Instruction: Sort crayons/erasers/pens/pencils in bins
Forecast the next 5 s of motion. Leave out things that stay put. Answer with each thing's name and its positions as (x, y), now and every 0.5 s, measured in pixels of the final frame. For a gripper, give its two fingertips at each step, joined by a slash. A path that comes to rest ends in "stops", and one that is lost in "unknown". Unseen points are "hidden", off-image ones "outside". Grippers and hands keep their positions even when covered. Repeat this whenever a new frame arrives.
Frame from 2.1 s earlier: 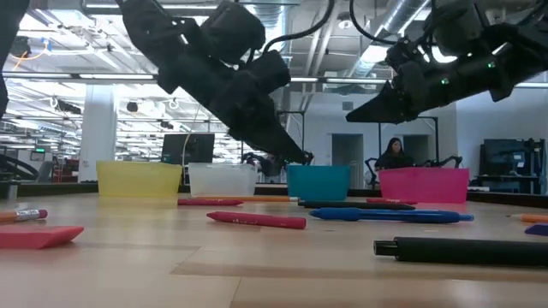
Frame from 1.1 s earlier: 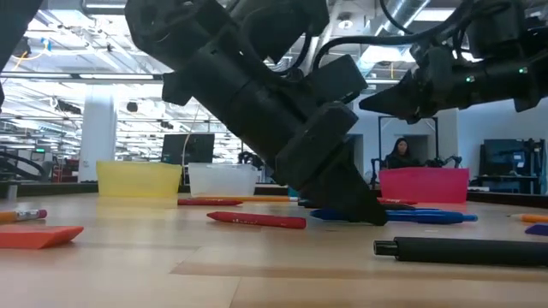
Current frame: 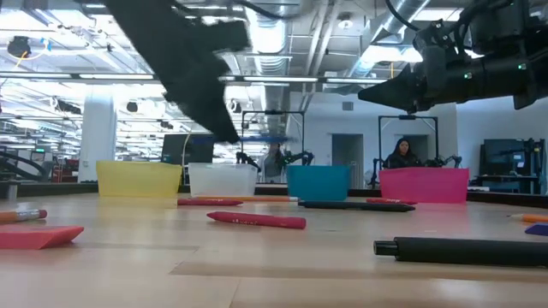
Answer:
blue pen: (240, 139) (176, 121) (149, 140) hidden hidden hidden hidden hidden hidden hidden hidden
robot's left gripper: (232, 140)/(233, 140) (165, 118)/(167, 118) (148, 141)/(149, 141) (141, 170)/(142, 170) (135, 180)/(138, 180) (131, 163)/(137, 166) (171, 117)/(172, 117) (185, 110)/(185, 110) (200, 127)/(200, 127) (202, 155)/(202, 155) (188, 162)/(187, 161)
robot's right gripper: (359, 93)/(359, 94) (359, 91)/(359, 91) (358, 92)/(358, 92) (357, 98)/(357, 98) (357, 95)/(357, 95) (347, 77)/(347, 77) (345, 88)/(345, 88) (333, 100)/(333, 100) (327, 88)/(327, 88) (319, 133)/(319, 133) (323, 130)/(323, 130)

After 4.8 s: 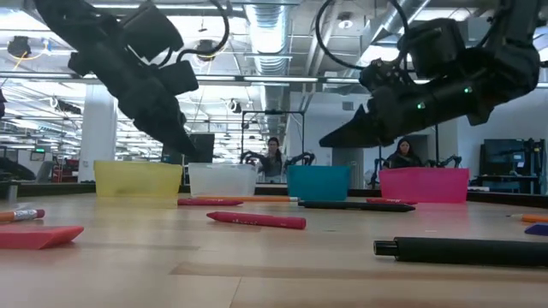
red crayon: (210, 202) (210, 202) (210, 202) (210, 202) (210, 202) (203, 198) (213, 185) (237, 151) (251, 130) (253, 124) (250, 122)
robot's left gripper: (197, 157)/(196, 156) (183, 174)/(180, 173) (186, 208)/(184, 211) (183, 211)/(181, 213) (179, 213)/(177, 214) (176, 204)/(175, 204) (187, 194)/(186, 194) (228, 153)/(228, 153) (238, 137)/(238, 136) (242, 129)/(242, 128) (241, 130)/(242, 129)
robot's right gripper: (320, 140)/(320, 141) (324, 116)/(324, 117) (325, 114)/(325, 114) (325, 113)/(325, 113) (326, 113)/(326, 113) (326, 115)/(326, 115) (324, 132)/(324, 133) (277, 141)/(284, 152) (257, 122)/(269, 142) (257, 107)/(265, 121) (258, 107)/(260, 110)

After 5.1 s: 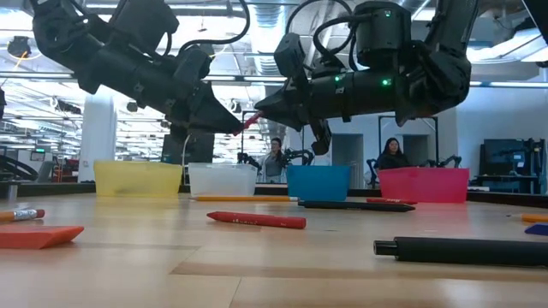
red crayon: (249, 122) (251, 127) (262, 113) hidden hidden hidden hidden hidden hidden hidden hidden
robot's left gripper: (241, 130)/(242, 129) (239, 131)/(243, 124) (222, 118)/(224, 113) (218, 127)/(218, 125) (218, 127)/(218, 126) (218, 128)/(218, 126) (218, 127)/(217, 126) (217, 128)/(217, 126) (214, 133)/(214, 131) stops
robot's right gripper: (258, 107)/(259, 110) (258, 109)/(260, 112) (259, 104)/(261, 106) (325, 84)/(326, 84) (402, 144)/(403, 143) (408, 181)/(409, 180) (407, 188)/(410, 186) (407, 185)/(414, 179) (422, 151)/(422, 151) (416, 174)/(416, 174) (403, 169)/(403, 169)

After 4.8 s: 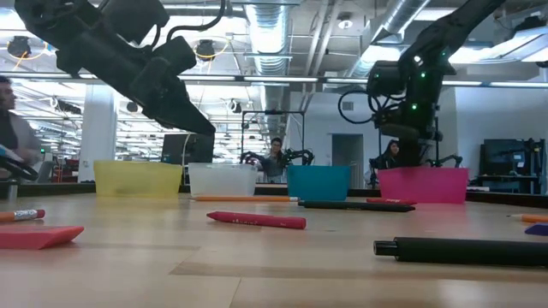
orange pencil: (246, 198) (246, 198) (246, 198) (246, 198) (246, 198) (246, 198) (246, 198) (246, 199) (244, 199) (226, 189) (231, 145)
robot's left gripper: (214, 133)/(214, 132) (214, 133)/(214, 132) (214, 133)/(213, 132) (214, 133)/(213, 132) (214, 135)/(215, 134) (229, 168)/(229, 168) (228, 192)/(230, 194) (219, 208)/(219, 210) (209, 212)/(209, 213) (195, 190)/(195, 191) (222, 144)/(222, 144)
robot's right gripper: (403, 174)/(403, 174) (389, 148)/(389, 148) (371, 111)/(371, 111) (397, 122)/(397, 122) (426, 137)/(426, 137) (373, 128)/(373, 128) (340, 105)/(340, 105) (338, 102)/(338, 103) stops

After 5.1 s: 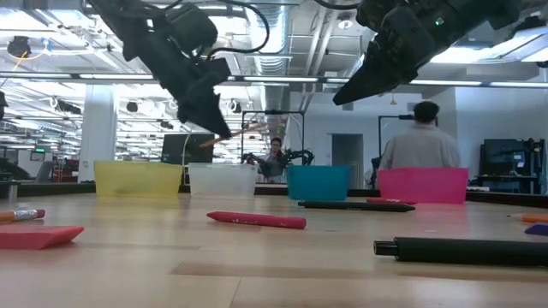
orange pencil: (234, 134) (233, 149) (228, 166) hidden hidden hidden hidden hidden hidden hidden hidden
robot's left gripper: (228, 137)/(229, 137) (226, 157)/(227, 157) (216, 173)/(217, 173) (212, 175)/(215, 175) (213, 172)/(217, 172) (225, 147)/(225, 147) (205, 171)/(205, 171) (217, 164)/(217, 164) (226, 176)/(226, 176) (234, 169)/(234, 169) (228, 174)/(228, 174)

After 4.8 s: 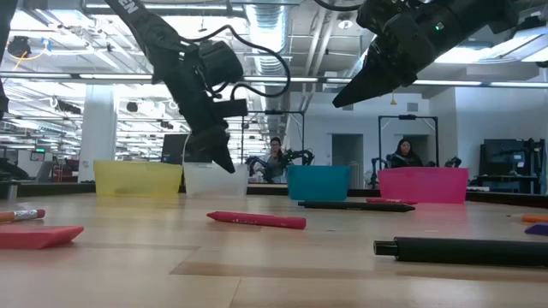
black pen: (356, 206) (356, 206) (356, 206) (356, 206) (356, 206) (356, 206) (356, 206) (354, 207) (352, 206) (352, 205) (341, 203)
robot's left gripper: (232, 172)/(232, 172) (228, 158)/(228, 158) (236, 135)/(236, 135) (234, 120)/(234, 120) (229, 109)/(229, 109) (227, 115)/(227, 115) (225, 123)/(225, 123) stops
robot's right gripper: (335, 102)/(335, 102) (336, 103)/(336, 103) (336, 103)/(336, 103) (334, 101)/(334, 101) (331, 92)/(331, 92) (364, 106)/(366, 108) (377, 161)/(382, 160) (388, 215)/(390, 209) (390, 219)/(390, 217) (385, 218)/(387, 218) (366, 213)/(368, 214)

